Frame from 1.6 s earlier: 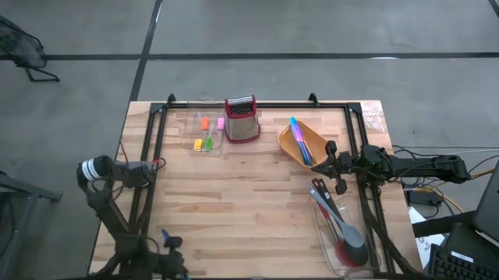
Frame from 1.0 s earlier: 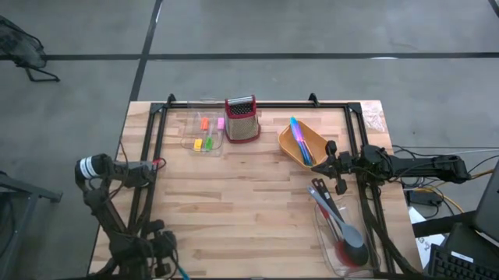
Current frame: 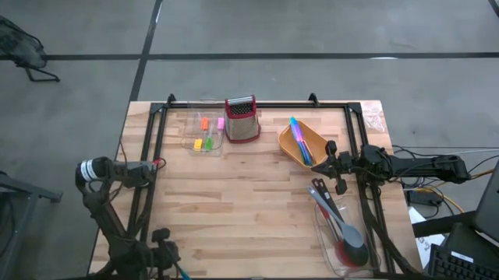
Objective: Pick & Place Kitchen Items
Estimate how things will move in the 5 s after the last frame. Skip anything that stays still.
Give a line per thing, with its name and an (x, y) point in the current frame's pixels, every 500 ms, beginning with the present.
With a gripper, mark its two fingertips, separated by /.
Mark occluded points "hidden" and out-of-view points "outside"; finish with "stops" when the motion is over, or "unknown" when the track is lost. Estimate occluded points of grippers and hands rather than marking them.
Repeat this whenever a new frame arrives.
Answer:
robot's left gripper: (180, 262)/(180, 262) (185, 272)/(185, 272) (183, 278)/(183, 278) outside outside outside outside outside outside outside outside

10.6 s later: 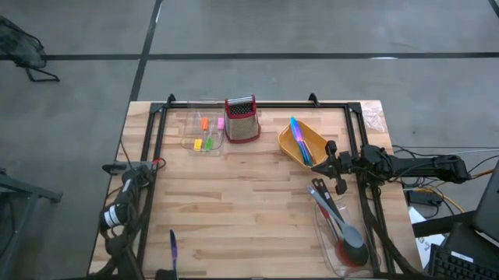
iridescent table knife: (175, 257) (175, 257) (175, 257) (175, 257) (175, 257) (175, 257) (174, 258) (173, 260) (173, 260) (172, 263) (171, 267)

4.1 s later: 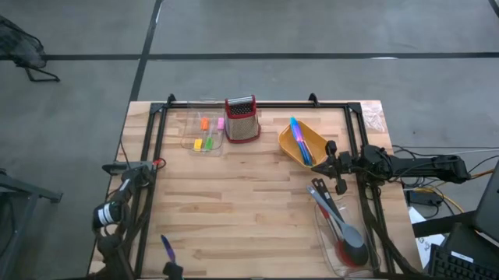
iridescent table knife: (173, 260) (172, 264) (171, 268) (170, 272) (172, 272) (181, 247) (209, 202) (240, 175) (263, 175) (279, 180) (285, 167)
robot's left gripper: outside outside outside outside (197, 277)/(197, 278) (202, 255)/(202, 256) (233, 204)/(233, 205) (265, 181)/(265, 182) (281, 184)/(281, 185) (284, 181)/(284, 182) (287, 168)/(286, 169)
robot's right gripper: (311, 170)/(311, 170) (311, 170)/(311, 170) (311, 170)/(311, 170) (311, 170)/(311, 170) (311, 170)/(311, 170) (311, 170)/(311, 170) (311, 170)/(311, 170) (311, 170)/(311, 170) (312, 169)/(312, 169) (318, 163)/(318, 163) (312, 156)/(312, 156)

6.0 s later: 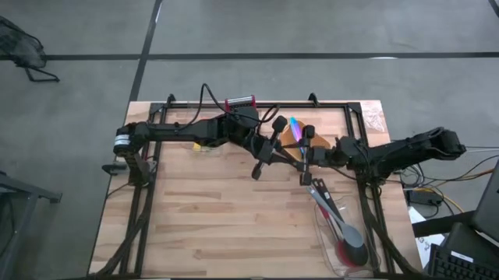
iridescent table knife: (292, 158) (292, 156) (292, 154) (292, 145) (296, 135) (302, 130) (305, 136) (308, 143) (305, 141) stops
robot's left gripper: (291, 156)/(290, 158) (291, 155)/(290, 157) (291, 150)/(289, 157) (285, 131)/(282, 146) (282, 135)/(279, 151) (278, 154)/(273, 168) (266, 162)/(264, 175) (259, 165)/(257, 177) (256, 171)/(256, 172) (243, 166)/(243, 167) (232, 173)/(232, 173)
robot's right gripper: (281, 158)/(282, 147) (279, 153)/(279, 152) (282, 152)/(282, 152) (289, 146)/(289, 146) (292, 134)/(292, 133) (300, 126)/(300, 126) (302, 135)/(302, 135) (302, 140)/(303, 139) (301, 139)/(305, 135) (297, 141)/(297, 140) (310, 161)/(310, 161)

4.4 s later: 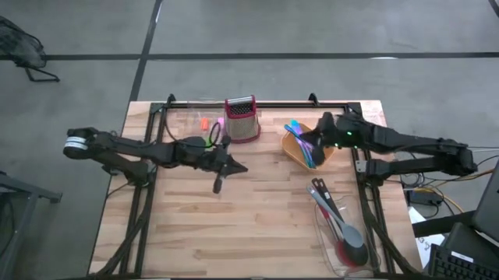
robot's left gripper: (247, 168)/(247, 168) (235, 173)/(235, 173) (222, 167)/(222, 167) (213, 169)/(213, 169) (208, 168)/(208, 169) stops
robot's right gripper: (299, 137)/(299, 136) (306, 160)/(306, 159) (320, 165)/(320, 165) (320, 168)/(320, 168) (320, 170)/(320, 170) stops

